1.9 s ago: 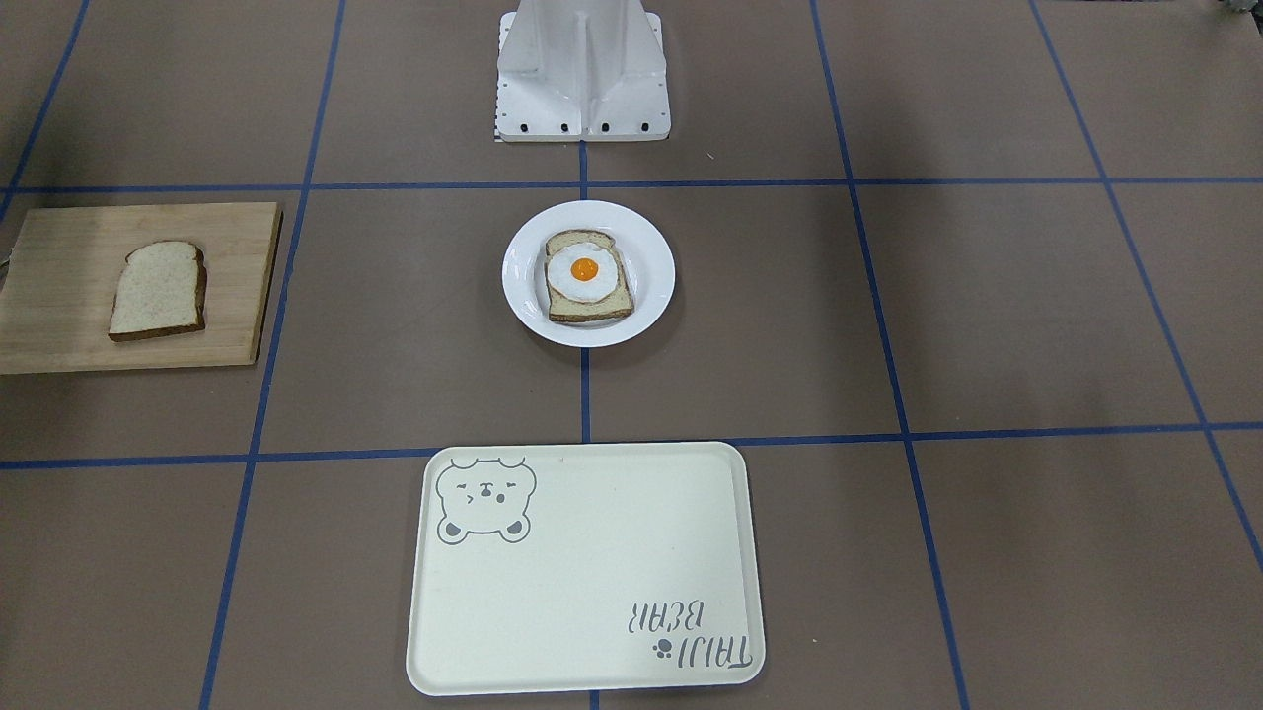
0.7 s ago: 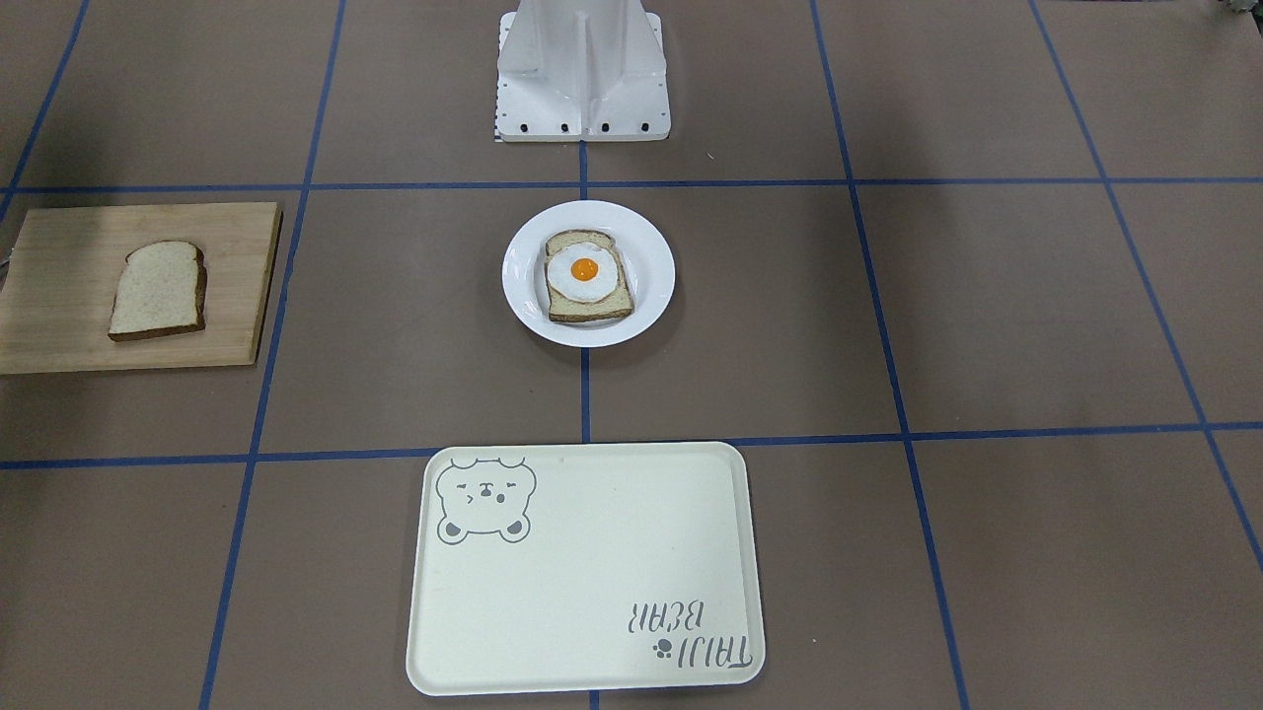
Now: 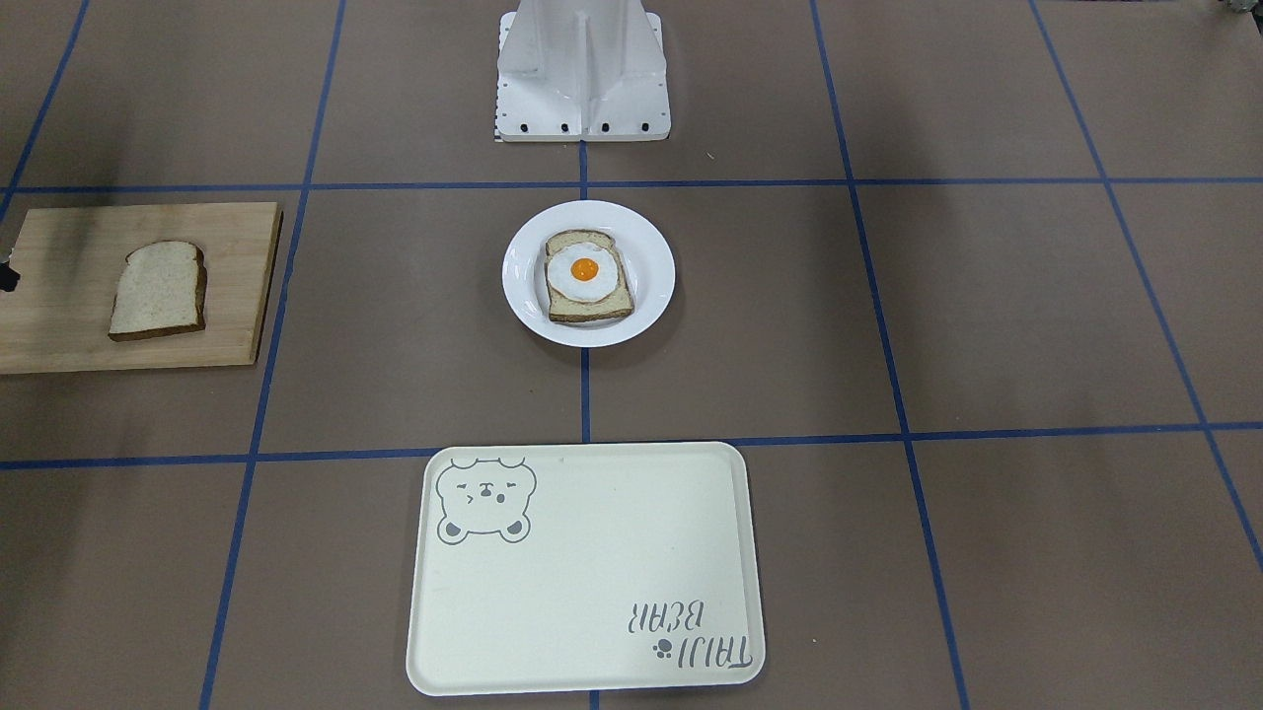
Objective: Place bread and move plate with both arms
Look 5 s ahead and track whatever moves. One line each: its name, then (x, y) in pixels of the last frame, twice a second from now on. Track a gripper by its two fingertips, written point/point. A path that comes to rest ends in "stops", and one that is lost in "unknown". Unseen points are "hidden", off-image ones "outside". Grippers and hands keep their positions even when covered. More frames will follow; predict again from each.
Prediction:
plain bread slice: (160, 290) (160, 290) (160, 290) (161, 289) (163, 288) (161, 284) (161, 281) (180, 283) (295, 283) (448, 274) (572, 261)
robot's right gripper: (11, 293)/outside (93, 317)/(35, 329) (118, 314)/(70, 323) (132, 316)/(96, 323) (127, 314)/(111, 317) (126, 307)/(119, 309) (89, 292)/(85, 294) (114, 295)/(109, 297) (253, 309)/(249, 312) (461, 269)/(458, 271) (540, 272)/(536, 274)

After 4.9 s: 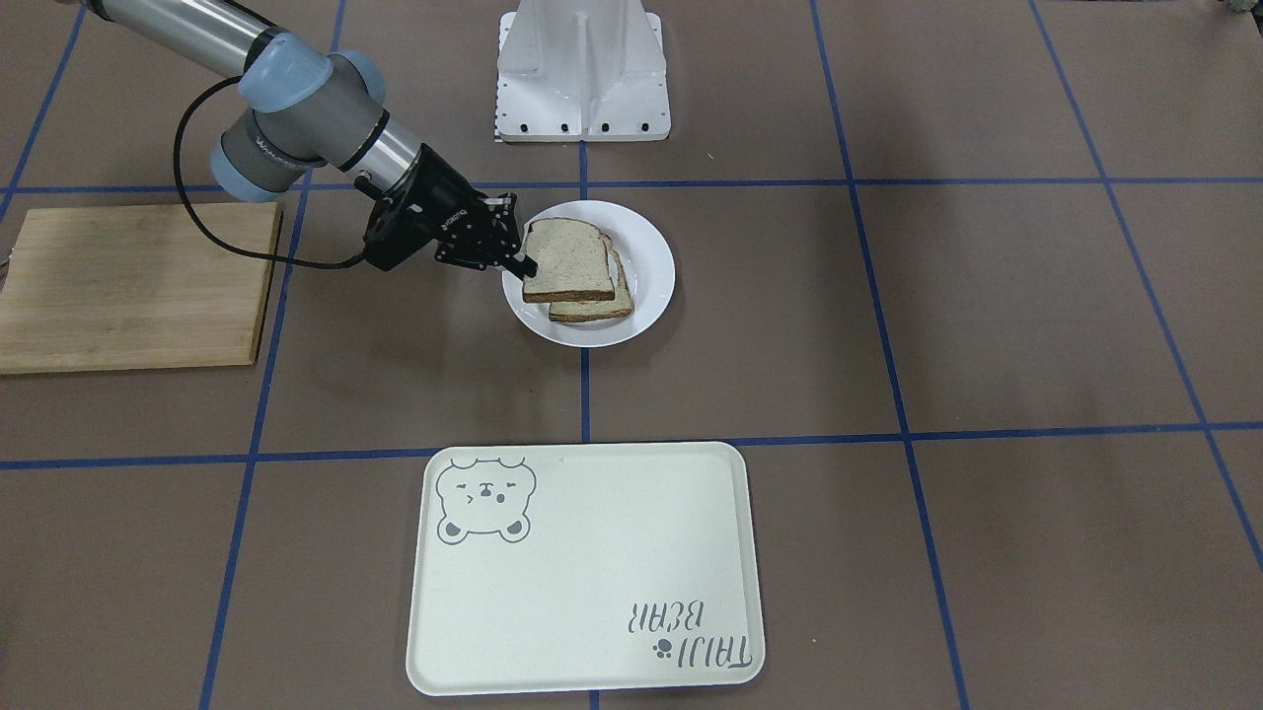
plain bread slice: (568, 260) (580, 261) (592, 262) stops
robot's left gripper: outside outside outside outside outside outside outside (1234, 268)/(1161, 222) (993, 274)/(934, 240) (829, 265)/(780, 237) (726, 264)/(684, 241)
robot's right gripper: (527, 268)/(523, 270) (551, 270)/(548, 272) (554, 272)/(544, 278) (533, 289)/(481, 317) (377, 348)/(308, 365) (69, 387)/outside outside outside stops

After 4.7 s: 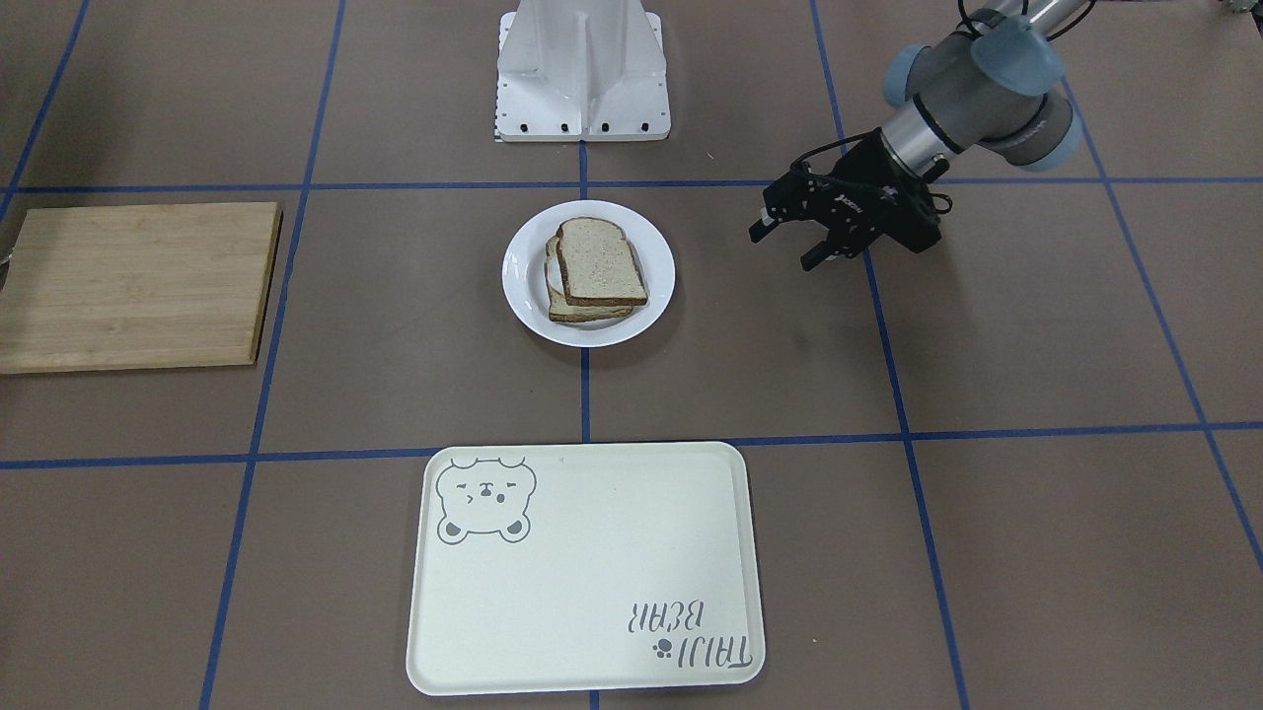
plain bread slice: (602, 262) (602, 262) (602, 262) (602, 262) (599, 262) (590, 261) (571, 260) (550, 280) (541, 313) (569, 390) (596, 467)
white plate with egg toast: (588, 274) (588, 274) (588, 274) (588, 274) (585, 273) (578, 271) (561, 272) (539, 293) (530, 327) (561, 405) (592, 482)
robot's left gripper: (778, 267)/(731, 240) (699, 266)/(668, 249) (678, 270)/(657, 258) (667, 268)/(650, 257) (658, 262)/(647, 255) (647, 257)/(640, 253) (628, 246)/(627, 244) (604, 246)/(602, 245) (590, 274)/(589, 273) (617, 338)/(617, 338) (628, 424)/(628, 425)

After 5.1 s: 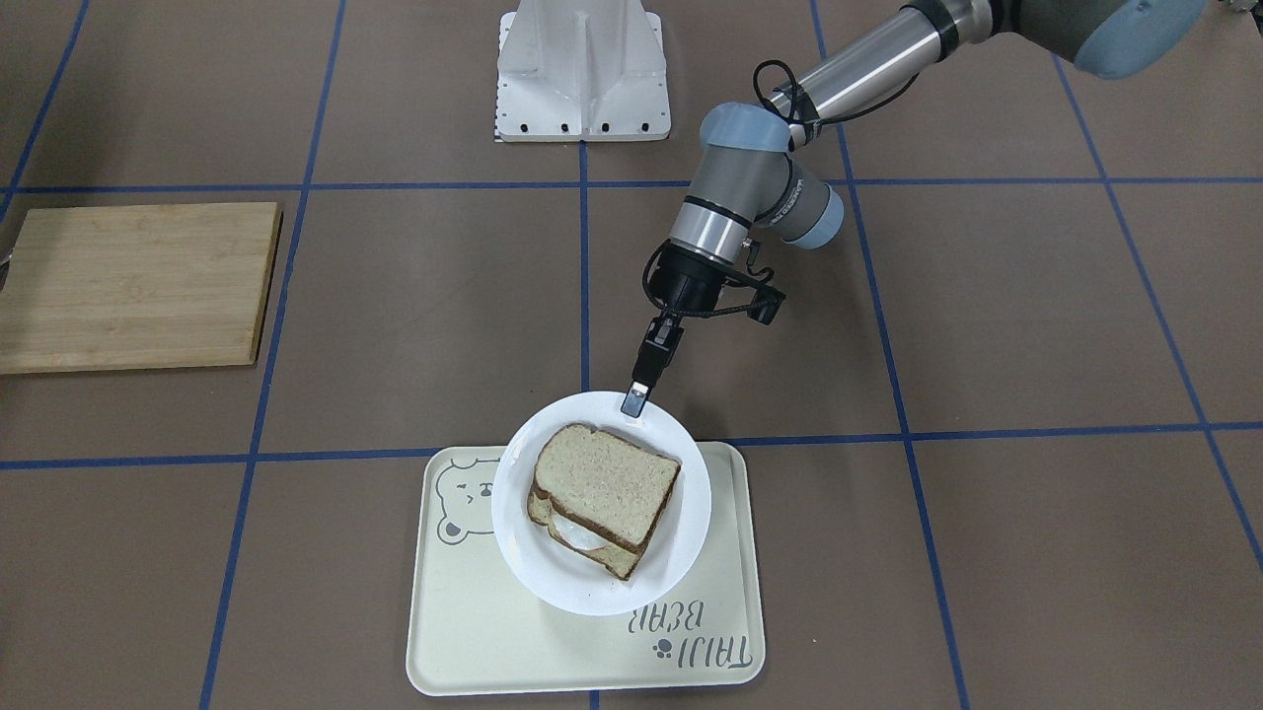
plain bread slice: (604, 487) (597, 501) (591, 516) (584, 530) stops
white plate with egg toast: (600, 503) (595, 518) (590, 533) (584, 547) stops
robot's left gripper: (622, 438)/(621, 439) (604, 463)/(603, 464) (608, 460)/(601, 470) (614, 405)/(589, 424) (621, 342)/(576, 348) (705, 325)/(637, 314) (802, 312)/(727, 303) (975, 319)/(889, 308) (1228, 308)/(1131, 288) outside outside

